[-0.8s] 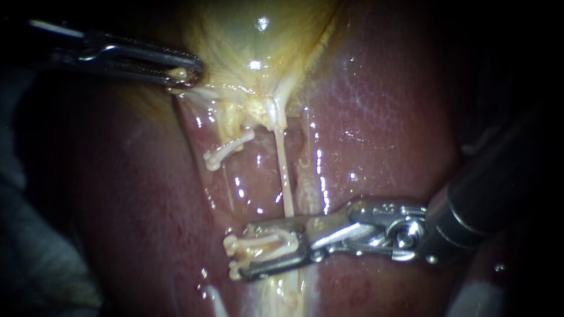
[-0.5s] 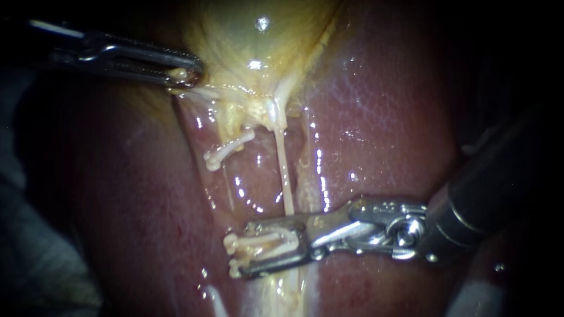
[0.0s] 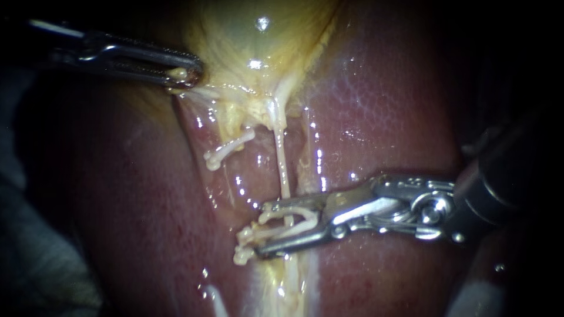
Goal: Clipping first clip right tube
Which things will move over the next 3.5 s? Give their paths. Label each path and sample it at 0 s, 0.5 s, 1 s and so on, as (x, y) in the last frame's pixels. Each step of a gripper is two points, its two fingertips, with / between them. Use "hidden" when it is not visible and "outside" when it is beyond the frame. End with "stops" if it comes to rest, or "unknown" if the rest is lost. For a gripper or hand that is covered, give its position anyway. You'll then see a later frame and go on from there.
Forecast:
white surgical clip: (288, 227) (315, 222) (315, 219) (303, 222) (294, 223) (291, 226) (287, 230) (284, 231)
right gripper: (264, 208)/(256, 254) (289, 205)/(285, 249) (288, 203)/(289, 244) (277, 204)/(277, 244) (266, 206)/(264, 245) (262, 211)/(260, 246) (258, 220)/(256, 247) (254, 229)/(254, 239)

